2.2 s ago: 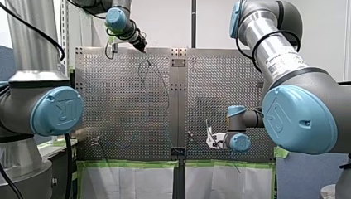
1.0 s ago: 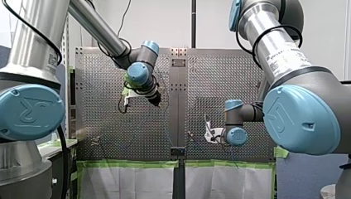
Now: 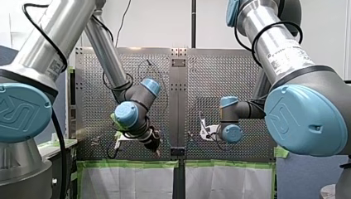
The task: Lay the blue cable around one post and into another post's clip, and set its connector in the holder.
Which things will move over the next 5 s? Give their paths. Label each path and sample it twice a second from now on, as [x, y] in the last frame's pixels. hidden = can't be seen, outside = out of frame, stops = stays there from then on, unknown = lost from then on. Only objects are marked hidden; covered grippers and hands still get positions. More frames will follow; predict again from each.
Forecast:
robot's left gripper: [157, 146] [165, 146] [175, 144] [180, 138] [189, 139] [188, 148] [186, 145] [182, 144] [180, 143] [183, 140] [184, 147]

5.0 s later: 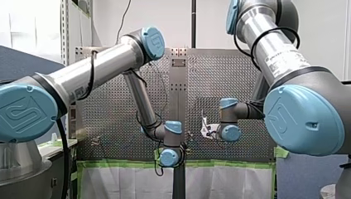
robot's left gripper: [184, 147] [183, 145] [183, 141] [182, 139] [182, 138] [181, 135] [179, 137] [178, 134] [177, 137] [178, 138] [180, 134]
robot's right gripper: [217, 129] [220, 128] [224, 129] [226, 134] [229, 132] [231, 135] [231, 138] [232, 135] [234, 138] stops

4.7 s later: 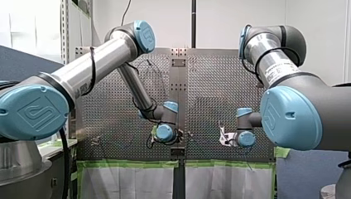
robot's left gripper: [180, 137] [179, 136] [180, 139] [176, 140] [174, 140] [174, 140] [175, 138] [175, 133] [176, 133] [176, 133] [173, 130]

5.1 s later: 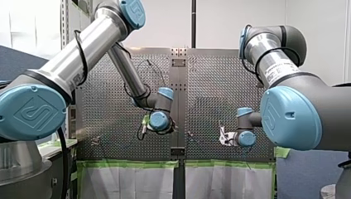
robot's left gripper: [172, 128] [166, 124] [160, 113] [153, 96] [144, 78] [136, 70] [138, 74] [138, 73] [138, 72] [137, 74] [139, 76]
robot's right gripper: [234, 138] [234, 138] [233, 139] [233, 139] [233, 138] [233, 139] [233, 139] [232, 139] [232, 139] [234, 136] [236, 128]

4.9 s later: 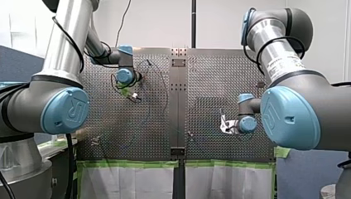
blue cable: [182, 129] [185, 125] [189, 120] [193, 114] [196, 110] [200, 109] stops
robot's right gripper: [235, 129] [235, 119] [237, 105] [244, 87] [255, 72] [266, 81] [263, 83] [263, 83] [266, 85] [264, 84] [262, 84]

